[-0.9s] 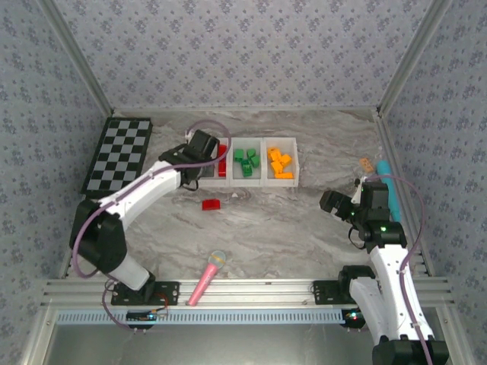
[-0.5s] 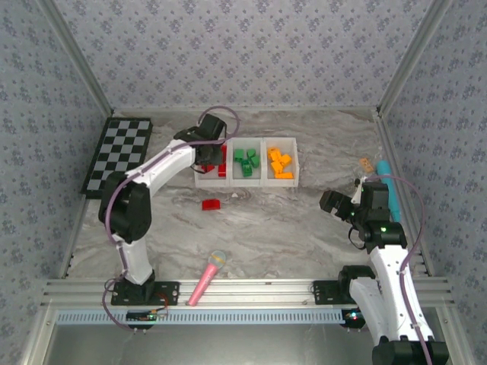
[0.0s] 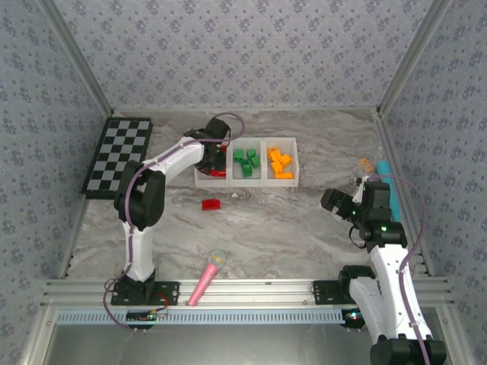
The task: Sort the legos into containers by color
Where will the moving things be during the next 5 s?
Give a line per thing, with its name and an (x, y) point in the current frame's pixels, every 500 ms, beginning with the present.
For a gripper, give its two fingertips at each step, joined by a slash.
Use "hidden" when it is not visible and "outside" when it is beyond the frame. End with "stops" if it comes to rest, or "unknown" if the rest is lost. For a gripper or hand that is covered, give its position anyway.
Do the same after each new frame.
robot's left gripper: (207, 166)/(218, 166) (204, 157)/(219, 158) (185, 149)/(214, 150) (209, 181)/(224, 209) (205, 205)/(205, 232) (211, 198)/(211, 220) (210, 198)/(211, 217) (211, 200)/(212, 214) (208, 204)/(210, 211) (206, 168)/(210, 175) (209, 146)/(214, 151)

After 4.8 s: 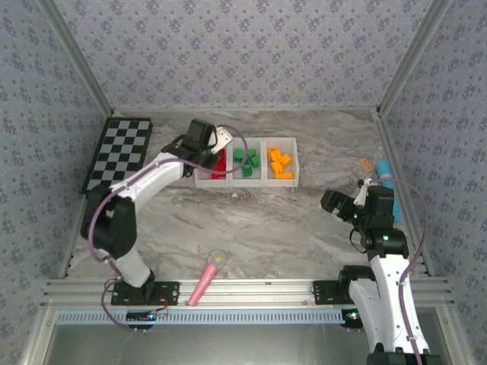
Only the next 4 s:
robot's left gripper: (208, 148)/(214, 154) (208, 148)/(213, 154) (207, 146)/(215, 158) (191, 135)/(212, 154) (142, 169)/(172, 170) (133, 181)/(162, 176) (130, 184)/(158, 179) (133, 179)/(159, 175) (136, 176)/(162, 172)
robot's right gripper: (327, 196)/(351, 206) (327, 196)/(351, 206) (329, 194)/(353, 205) (329, 194)/(353, 206) (321, 193)/(340, 206) (320, 163)/(346, 166) (322, 180)/(348, 181) (324, 174)/(350, 175) (326, 173)/(352, 174)

